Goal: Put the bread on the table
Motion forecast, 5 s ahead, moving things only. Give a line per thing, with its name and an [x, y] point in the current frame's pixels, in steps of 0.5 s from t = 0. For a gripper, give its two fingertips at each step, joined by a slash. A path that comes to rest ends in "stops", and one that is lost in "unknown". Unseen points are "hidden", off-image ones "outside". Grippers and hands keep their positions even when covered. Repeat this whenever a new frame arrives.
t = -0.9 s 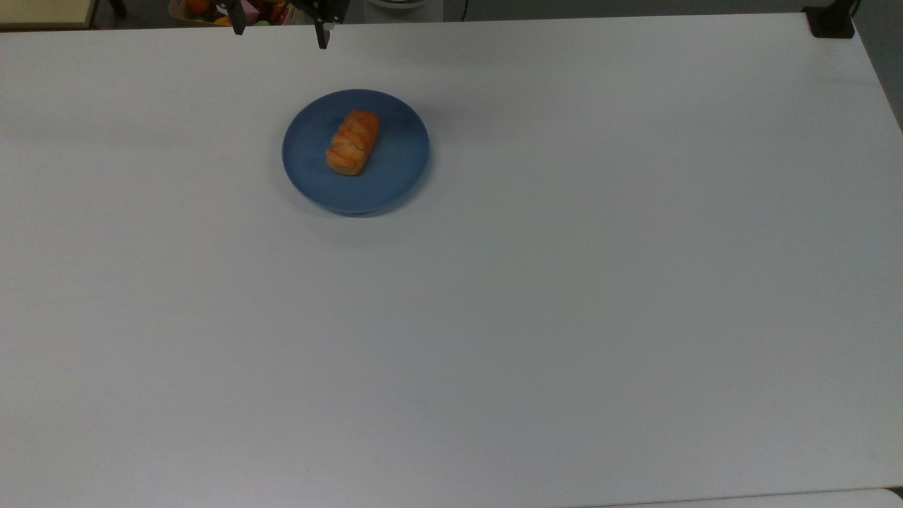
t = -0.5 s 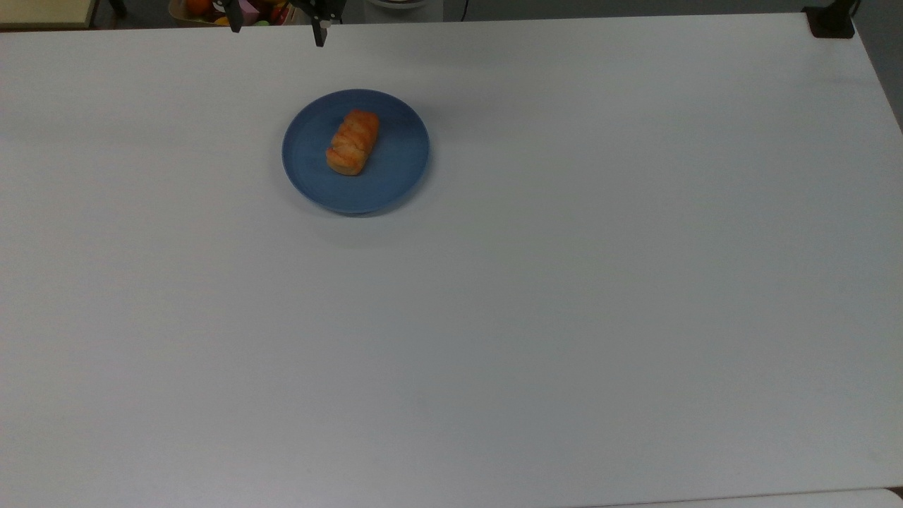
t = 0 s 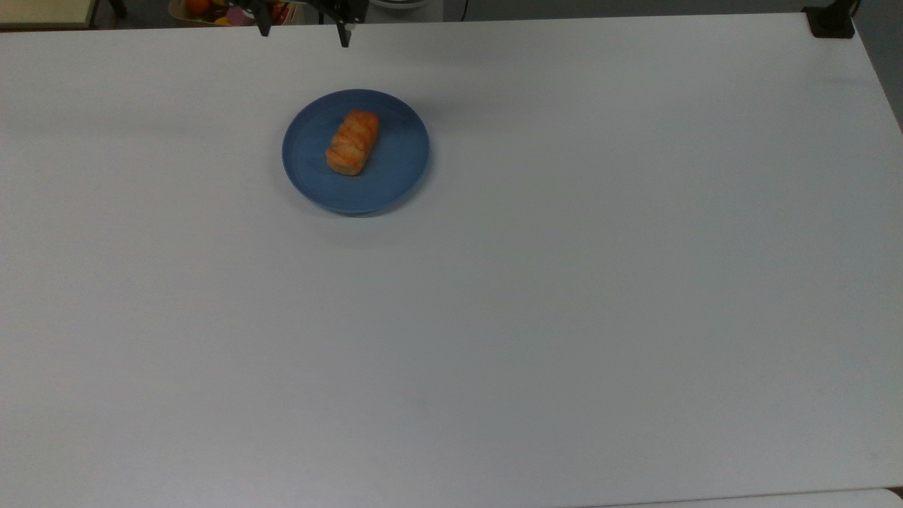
golden bread roll: [353, 143] [353, 143] [353, 143] [352, 143] [350, 143] [342, 142] [268, 92] [169, 50] [58, 40] [57, 96] [70, 128]
gripper: [268, 37]/[341, 38] [333, 87]/[397, 84] [352, 109]/[412, 106] [357, 131]/[411, 130] [344, 146]/[389, 151] [358, 151]/[367, 152] [304, 92]/[311, 93] [162, 50]/[170, 51] [52, 66]/[61, 66] [56, 131]/[74, 132] [68, 167]/[110, 169]

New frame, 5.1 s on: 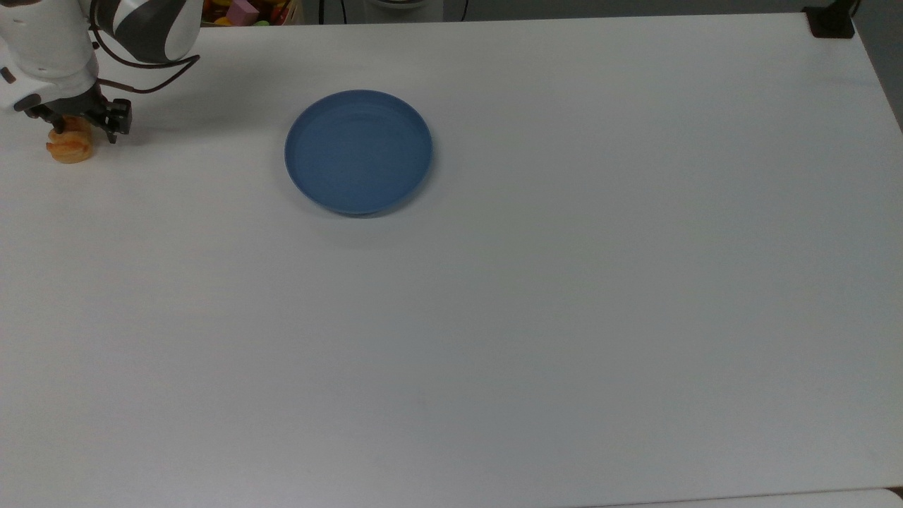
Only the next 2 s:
gripper: [70, 172]/[119, 176] [53, 167]/[116, 174] [63, 135]/[130, 149] [167, 97]/[239, 107] [244, 66]/[318, 73]

